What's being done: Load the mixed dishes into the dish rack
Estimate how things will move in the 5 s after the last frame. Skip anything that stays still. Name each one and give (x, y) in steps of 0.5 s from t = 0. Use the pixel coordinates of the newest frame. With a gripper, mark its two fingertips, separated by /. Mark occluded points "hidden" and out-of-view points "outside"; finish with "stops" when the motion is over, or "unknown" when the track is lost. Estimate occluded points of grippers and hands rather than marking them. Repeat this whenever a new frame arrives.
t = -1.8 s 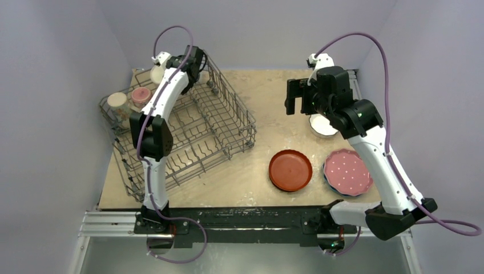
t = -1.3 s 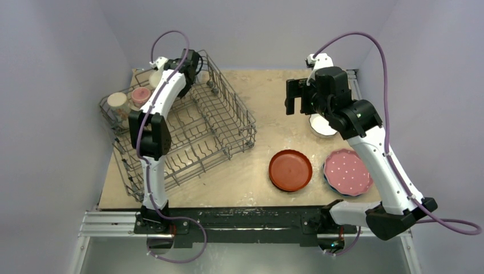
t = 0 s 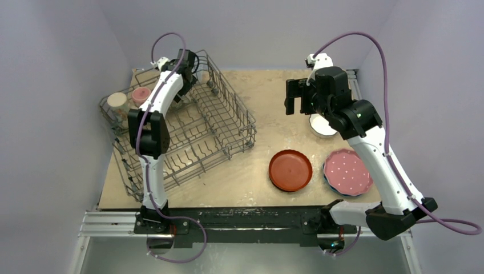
white scalloped bowl: (324, 123) (324, 123) (324, 123) (324, 123) (324, 123) (324, 123) (324, 123) (323, 121) (319, 108) (294, 86) (258, 82)
robot's left gripper: (179, 97)/(189, 84) (181, 87)/(194, 70) (191, 122)/(204, 107) (199, 141)/(210, 128) (208, 142)/(220, 131) (206, 141)/(220, 133) (206, 140)/(222, 132) (207, 139)/(223, 131) (209, 136)/(224, 127) (222, 121)/(236, 112) (218, 112)/(235, 104)
robot's right gripper: (286, 102)/(311, 98) (285, 105)/(310, 102) (279, 134)/(301, 136) (295, 150)/(316, 156) (308, 129)/(326, 141) (322, 119)/(339, 130) (333, 125)/(342, 131) (333, 129)/(338, 132) (331, 122)/(331, 122) (315, 77)/(315, 77) (270, 87)/(270, 87)

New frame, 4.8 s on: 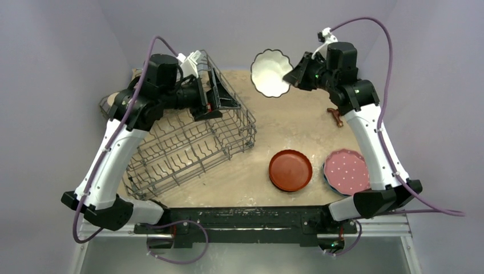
white scalloped bowl: (271, 73) (243, 93) (231, 102) (230, 103) (230, 107) (234, 104) (233, 103) (229, 101) (226, 99) (221, 90) (217, 70)
robot's left gripper: (224, 114)/(240, 105) (217, 111)/(233, 103) (219, 107)/(227, 102) (219, 110)/(225, 105) (218, 114)/(223, 108) (222, 110)/(226, 104) (223, 108)/(227, 103) (213, 109)/(219, 102) (208, 113)/(217, 102) (177, 117)/(194, 104) (145, 133)/(165, 121)
robot's right gripper: (286, 77)/(286, 77) (256, 95)/(256, 95) (243, 104)/(243, 104) (237, 104)/(244, 105) (239, 98)/(249, 102) (235, 104)/(240, 111) (231, 106)/(232, 109) (227, 106)/(227, 110) (227, 104)/(227, 108) (220, 96)/(222, 100) (218, 74)/(222, 78)

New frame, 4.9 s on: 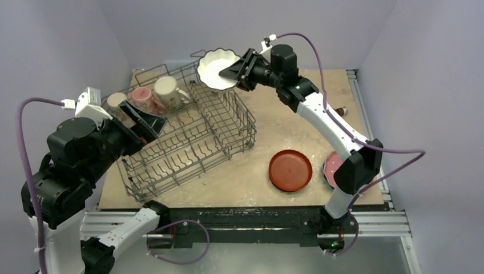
white scalloped bowl: (219, 70) (201, 75) (200, 88) (203, 89) (204, 90) (204, 91) hidden (213, 107) stops
robot's left gripper: (146, 131)/(166, 118) (126, 132)/(151, 126) (122, 129)/(151, 129) (128, 129)/(157, 131) (129, 130)/(158, 131) (130, 130)/(158, 131) (130, 130)/(158, 130) (132, 134)/(159, 133) (143, 143)/(168, 139) (168, 149)/(187, 142) (227, 142)/(245, 135)
robot's right gripper: (220, 74)/(224, 78) (206, 76)/(213, 78) (205, 82)/(213, 81) (210, 86)/(215, 83) (213, 83)/(217, 80) (213, 86)/(217, 82) (210, 96)/(213, 91) (202, 114)/(212, 97) (195, 101)/(213, 87) (214, 100)/(239, 91) (279, 141)/(304, 142)

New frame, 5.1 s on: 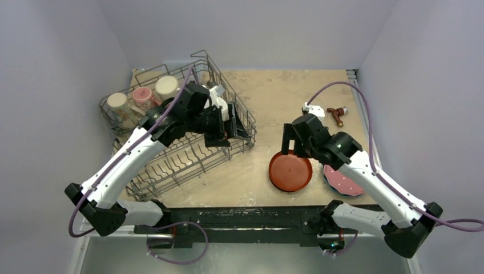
red plate: (290, 170) (290, 170) (290, 170) (290, 170) (290, 170) (291, 165) (271, 152) (209, 144) (148, 136) (113, 141) (120, 150)
robot's left gripper: (232, 143)/(250, 137) (210, 132)/(229, 128) (194, 144)/(212, 140) (184, 155)/(201, 150) (184, 152)/(201, 147) (191, 148)/(209, 144) (191, 139)/(210, 136) (163, 128)/(183, 129) (91, 131)/(106, 133) (85, 138)/(101, 142) (90, 145)/(107, 146)
robot's right gripper: (283, 148)/(306, 149) (265, 177)/(281, 174) (264, 181)/(277, 177) (269, 178)/(274, 176) (271, 175)/(271, 175) (269, 170)/(269, 170) (283, 136)/(283, 136) (245, 71)/(245, 71) (139, 113)/(139, 113) (108, 156)/(108, 156) (116, 161)/(116, 161)

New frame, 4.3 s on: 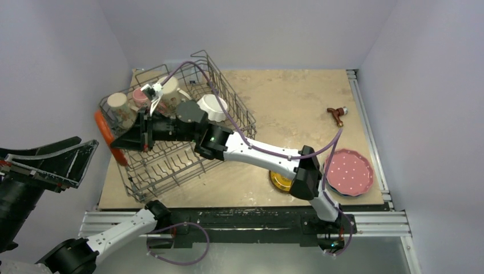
red plate: (110, 139) (118, 147) (125, 156) (133, 161) (136, 164) (134, 168) stops
robot's left gripper: (81, 137)/(96, 140) (91, 141)/(107, 145) (90, 148)/(109, 146) (97, 143)/(118, 141) (99, 143)/(120, 140) (104, 140)/(125, 137) (109, 136)/(130, 134) (135, 130)/(158, 127) (184, 115)/(207, 112) (180, 117)/(202, 114) (174, 121)/(195, 118)
robot's right gripper: (112, 145)/(112, 145) (112, 159)/(112, 159) (124, 158)/(124, 158) (130, 154)/(130, 154) (135, 160)/(136, 160) (123, 160)/(129, 159) (131, 164)/(140, 162) (222, 117)/(240, 110) (268, 163)/(288, 161) (264, 186)/(277, 181) (272, 185)/(279, 182)

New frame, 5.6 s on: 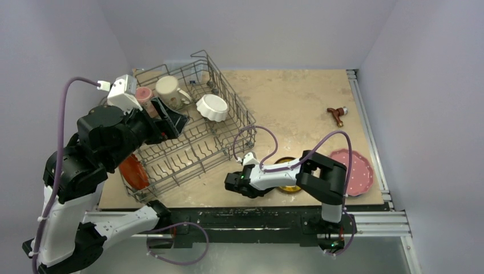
yellow patterned plate: (287, 174) (280, 172) (271, 151) (223, 97) (148, 144) (136, 163) (137, 161) (142, 163) (143, 165) stops
robot's left gripper: (167, 121)/(188, 117) (171, 118)/(193, 114) (172, 116)/(194, 113) (146, 113)/(169, 108) (120, 126)/(141, 122) (117, 139)/(136, 134) (119, 141)/(137, 136) (120, 141)/(138, 136) (121, 141)/(138, 136) (122, 141)/(139, 136) (139, 130)/(157, 126)
robot's right gripper: (276, 181)/(276, 181) (271, 177)/(271, 177) (267, 156)/(267, 156) (221, 100)/(221, 100) (144, 140)/(144, 140) (135, 157)/(135, 157) (134, 154)/(134, 154) (140, 158)/(140, 158) (140, 162)/(143, 161) (133, 162)/(144, 158) (175, 142)/(188, 131)

